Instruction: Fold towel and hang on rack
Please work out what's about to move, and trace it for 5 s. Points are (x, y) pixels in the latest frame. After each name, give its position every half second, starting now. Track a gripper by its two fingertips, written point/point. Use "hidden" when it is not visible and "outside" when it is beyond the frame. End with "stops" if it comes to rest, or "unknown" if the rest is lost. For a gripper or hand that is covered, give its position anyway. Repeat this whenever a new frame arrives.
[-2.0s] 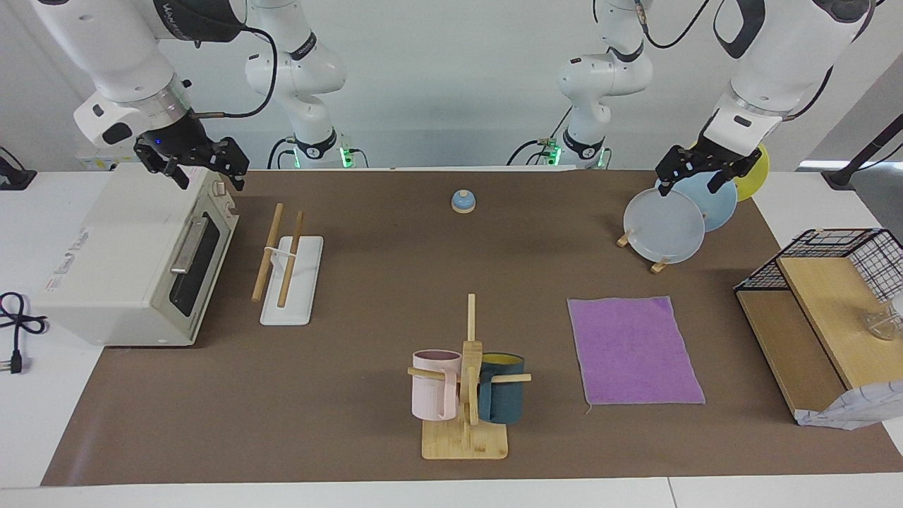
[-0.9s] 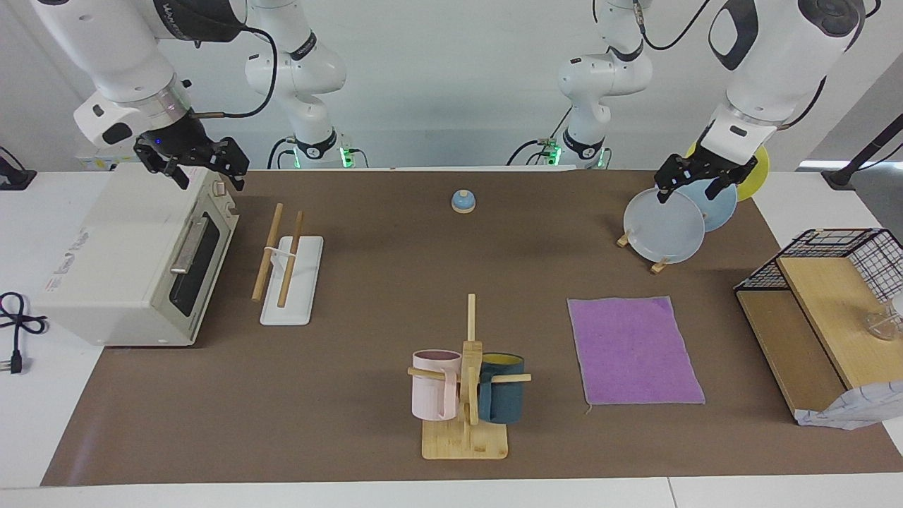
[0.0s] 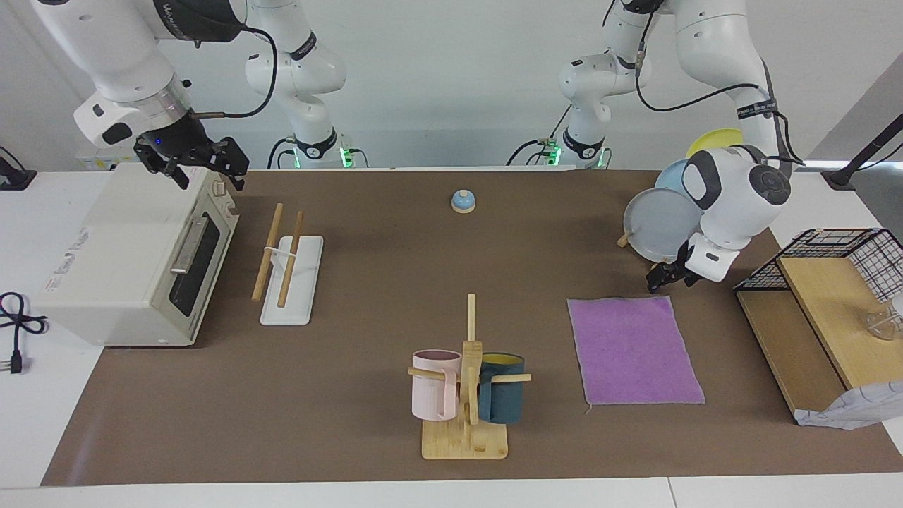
purple and grey towel: (635, 349) (635, 349) (635, 349) (635, 349) (635, 349) (635, 349) (635, 349) (597, 344) (585, 344) stops
robot's left gripper: (653, 292)/(687, 285) (651, 309)/(680, 302) (649, 313)/(674, 307) (653, 311)/(670, 307) (655, 311)/(668, 307) (663, 309)/(664, 309) (666, 306)/(667, 306) (573, 292)/(573, 293) (566, 299)/(567, 300) (565, 291)/(598, 299) (581, 303)/(619, 311)

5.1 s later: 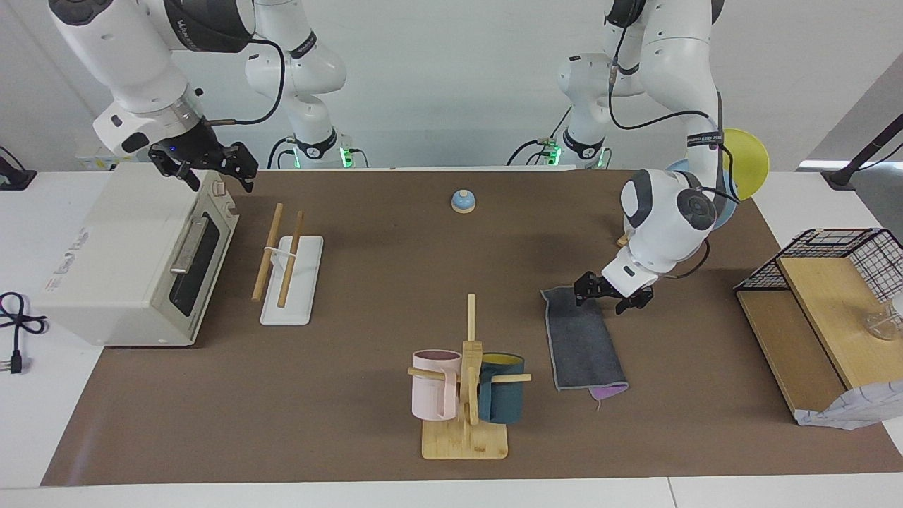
purple and grey towel: (584, 340) (584, 340) (584, 340) (585, 340) (590, 331) (587, 290) (547, 249) (493, 231) (468, 232) stops
robot's left gripper: (580, 305)/(617, 312) (576, 308)/(606, 314) (577, 308)/(599, 312) (588, 311)/(589, 311) (599, 303)/(600, 303) (591, 269)/(591, 268) (550, 228)/(551, 228) (501, 213)/(501, 212) (472, 211)/(472, 210) stops
robot's right gripper: (199, 187)/(248, 188) (201, 189)/(251, 189) (204, 190)/(254, 191) (229, 207)/(277, 204) (267, 214)/(313, 210) (306, 213)/(342, 213) (361, 203)/(376, 218) (412, 185)/(412, 213) (442, 181)/(442, 212) (448, 197)/(448, 228) (463, 213)/(463, 232)

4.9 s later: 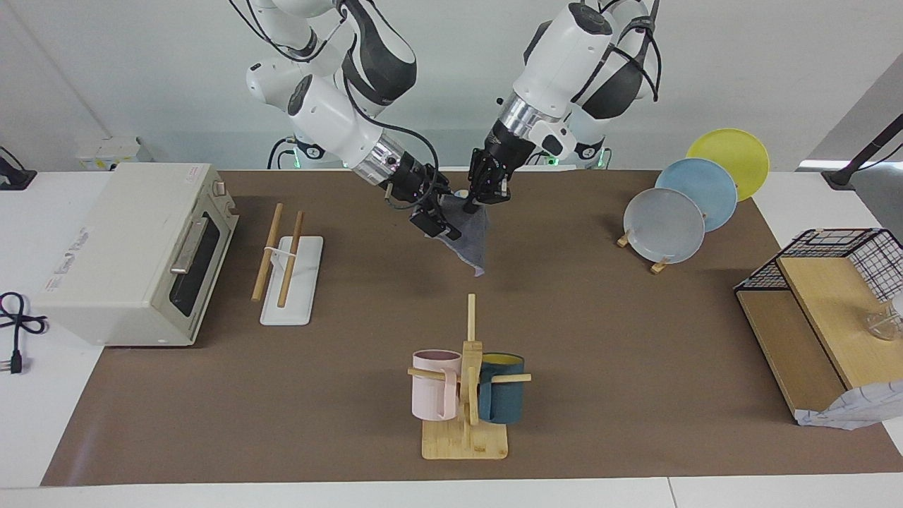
purple and grey towel: (464, 233) (470, 234) (435, 249) (346, 255) (296, 258) (277, 258) (272, 256) (278, 259) (286, 262) stops
robot's left gripper: (468, 210)/(468, 210) (468, 210)/(467, 209) (469, 216)/(463, 200) (509, 236)/(504, 206) (586, 252)/(596, 229) (619, 245)/(650, 231) (641, 218)/(686, 211) (643, 194)/(689, 190) (642, 200)/(688, 197) (644, 204)/(689, 201) (650, 204)/(695, 202)
robot's right gripper: (460, 208)/(458, 236) (465, 222)/(465, 224) (424, 227)/(424, 228) (338, 238)/(339, 238) (267, 244)/(268, 244) (243, 243)/(244, 243) (238, 240)/(239, 240) (220, 237)/(248, 238) (192, 218)/(240, 218) (192, 185)/(244, 183) (184, 183)/(237, 181)

